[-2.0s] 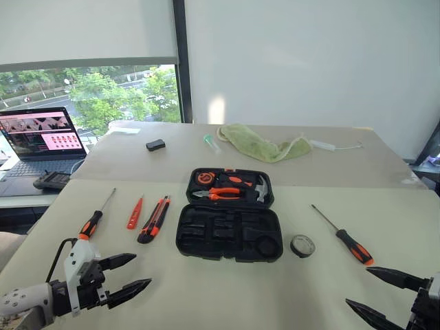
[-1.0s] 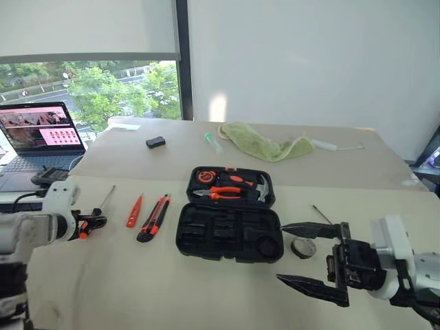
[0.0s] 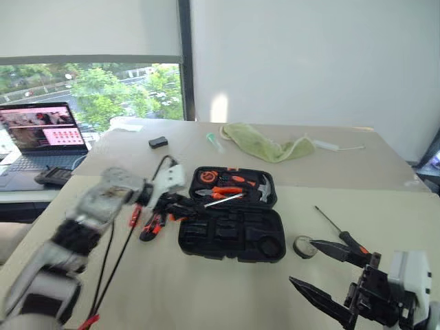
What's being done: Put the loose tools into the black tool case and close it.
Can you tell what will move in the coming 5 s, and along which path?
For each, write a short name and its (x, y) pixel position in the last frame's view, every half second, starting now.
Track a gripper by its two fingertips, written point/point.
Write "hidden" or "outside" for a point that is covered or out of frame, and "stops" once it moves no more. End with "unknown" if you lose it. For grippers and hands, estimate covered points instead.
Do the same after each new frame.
black and orange flathead screwdriver: (203, 208) (217, 214) (220, 211) (218, 207) (218, 207) (217, 210) stops
black and orange Phillips screwdriver: (347, 239) (347, 239) (347, 239) (347, 239) (347, 239) (347, 239) (347, 239) (347, 239) (347, 239) (347, 239) (318, 222)
left gripper: (199, 205)/(201, 210) (210, 210)/(208, 217) (214, 208)/(210, 215) (214, 203)/(209, 213) (221, 205)/(220, 209) (232, 210)/(230, 214) (224, 212)/(228, 243) (225, 223)/(230, 263) (225, 220)/(232, 257) (226, 221)/(234, 256) (208, 214)/(221, 243)
right gripper: (309, 241)/(289, 277) (321, 250)/(296, 285) (335, 257)/(309, 292) (334, 253)/(308, 289) (332, 247)/(306, 282) (347, 225)/(317, 248) (361, 231)/(336, 242) (359, 240)/(349, 247) (352, 236)/(343, 241) (352, 238)/(343, 243) (322, 222)/(315, 228)

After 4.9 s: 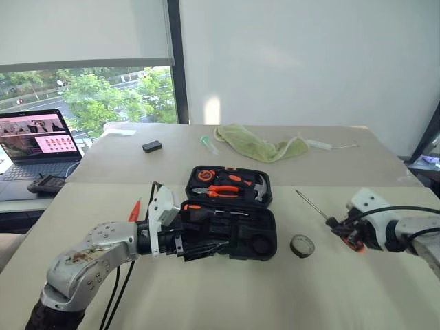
black and orange flathead screwdriver: (214, 210) (209, 210) (209, 210) (209, 210) (209, 210) (209, 210) (208, 211) (205, 214) (210, 212) stops
black and orange Phillips screwdriver: (334, 224) (252, 216) (244, 219) (238, 221) (236, 220) (235, 219) (233, 221) (231, 225) (235, 224) stops
orange voltage tester pen: (135, 213) (135, 213) (135, 213) (135, 213) (135, 213) (135, 213) (135, 213) (135, 213) (134, 213) (132, 214) (154, 216)
black tool case: (229, 215) (225, 213) (223, 213) (221, 213) (221, 213) (221, 213) (219, 214) (218, 217) (221, 216) stops
left gripper: (217, 214)/(229, 243) (173, 216)/(187, 242) (166, 217)/(180, 244) (161, 217)/(175, 243) (164, 216)/(180, 241) (168, 214)/(184, 239) (161, 218)/(177, 242) (151, 217)/(166, 235) (139, 209)/(141, 210) (135, 211)/(137, 216) (154, 214)/(155, 219)
right gripper: (340, 225)/(332, 230) (253, 212)/(249, 219) (249, 215)/(245, 223) (245, 217)/(241, 225) (244, 212)/(240, 218) (242, 206)/(239, 212) (231, 215)/(229, 219) (232, 214)/(229, 224) (252, 197)/(244, 231) (267, 204)/(255, 243) (277, 211)/(264, 251)

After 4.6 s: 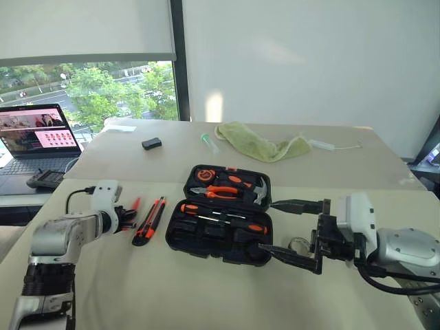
orange voltage tester pen: (131, 214) (160, 217) (188, 219) (205, 220) stops
left gripper: (134, 212)/(136, 217) (159, 214)/(160, 220) (184, 217)/(184, 222) (201, 217)/(199, 223) (204, 211)/(201, 218) (212, 199)/(209, 204) (217, 214)/(215, 217) (205, 214)/(204, 217) (183, 200)/(185, 202) (173, 197)/(175, 199) (189, 205)/(188, 208)
right gripper: (269, 205)/(258, 245) (279, 212)/(266, 253) (289, 219)/(274, 260) (295, 224)/(279, 265) (298, 224)/(281, 265) (297, 223)/(280, 264) (296, 223)/(279, 263) (295, 222)/(279, 263) (293, 220)/(277, 261) (291, 219)/(276, 259) (290, 217)/(274, 258)

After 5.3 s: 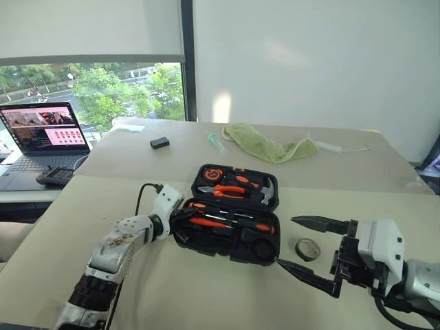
orange voltage tester pen: (208, 223) (204, 223) (201, 223) (201, 223) (203, 223) (206, 223) (208, 223) (208, 223) (208, 223) hidden (199, 228)
orange and black utility knife: hidden hidden (154, 220) (154, 219) (171, 224) (200, 233) (219, 238) (221, 241) (221, 243) (219, 243) (212, 245)
left gripper: (198, 209)/(197, 212) (178, 205)/(180, 208) (158, 200)/(164, 203) (146, 216)/(158, 219) (163, 224)/(168, 230) (185, 227)/(184, 234) (202, 227)/(197, 236) (213, 217)/(206, 231) (221, 217)/(218, 227) (216, 227)/(213, 233) (211, 232)/(209, 236)
right gripper: (291, 219)/(274, 258) (290, 217)/(275, 257) (289, 215)/(275, 255) (286, 214)/(273, 255) (292, 221)/(279, 262) (305, 231)/(291, 273) (317, 237)/(302, 280) (323, 237)/(308, 279) (323, 236)/(307, 278) (320, 238)/(304, 280) (318, 239)/(303, 281)

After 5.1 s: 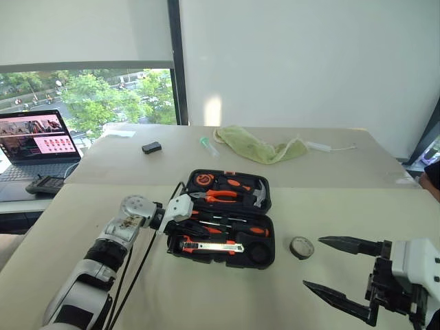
roll of black tape: (304, 247) (304, 247) (304, 247) (304, 247) (304, 247) (306, 245) (274, 249) (262, 251) (259, 252) (256, 251) (256, 254)
left gripper: (210, 232)/(208, 236) (228, 223)/(226, 227) (223, 240)/(221, 243) (219, 228)/(213, 238) (203, 228)/(204, 262) (199, 227)/(205, 264) (187, 228)/(195, 262) (182, 218)/(187, 244) (189, 194)/(190, 207) (196, 181)/(195, 185) (191, 184)/(190, 189)
right gripper: (318, 239)/(302, 281) (314, 237)/(299, 278) (315, 239)/(300, 281) (314, 241)/(296, 273) (311, 244)/(295, 262) (305, 241)/(295, 253) (273, 244)/(265, 259) (264, 231)/(258, 244) (265, 208)/(261, 216) (262, 196)/(261, 201) (266, 199)/(264, 203)

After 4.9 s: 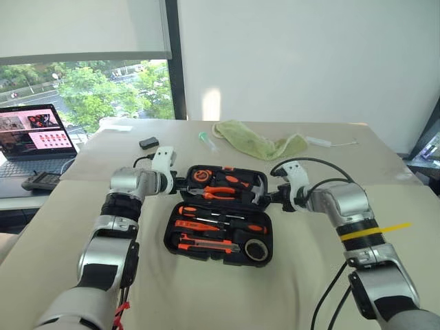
black and orange flathead screwdriver: (208, 213) (208, 222) (209, 232) (209, 239) hidden hidden hidden hidden hidden hidden hidden
black and orange Phillips screwdriver: (234, 225) (236, 237) (238, 248) (239, 257) hidden hidden hidden hidden hidden hidden hidden
orange voltage tester pen: (195, 225) (195, 236) (194, 246) (194, 254) hidden hidden hidden hidden hidden hidden hidden
orange and black utility knife: (206, 244) (205, 256) (204, 268) (203, 277) hidden hidden hidden hidden hidden hidden hidden
roll of black tape: (256, 251) (257, 265) (258, 280) (259, 291) hidden hidden hidden hidden hidden hidden hidden
black tool case: (221, 217) (221, 230) (222, 244) (225, 260) (228, 271) (229, 259) (232, 244) (232, 238) (232, 231) stops
left gripper: (192, 182)/(192, 187) (184, 194)/(184, 199) (175, 205)/(177, 210) (158, 217)/(164, 227) (153, 227)/(160, 242) (168, 248)/(170, 255) (183, 254)/(184, 262) (200, 238)/(201, 255) (216, 221)/(219, 247) (217, 221)/(219, 248) (214, 220)/(216, 247)
right gripper: (265, 195)/(263, 200) (273, 211)/(270, 216) (280, 228)/(276, 232) (294, 246)/(289, 253) (306, 281)/(302, 288) (290, 255)/(286, 262) (270, 231)/(264, 241) (269, 242)/(256, 255) (267, 252)/(248, 269) (261, 253)/(247, 261) (258, 248)/(246, 255)

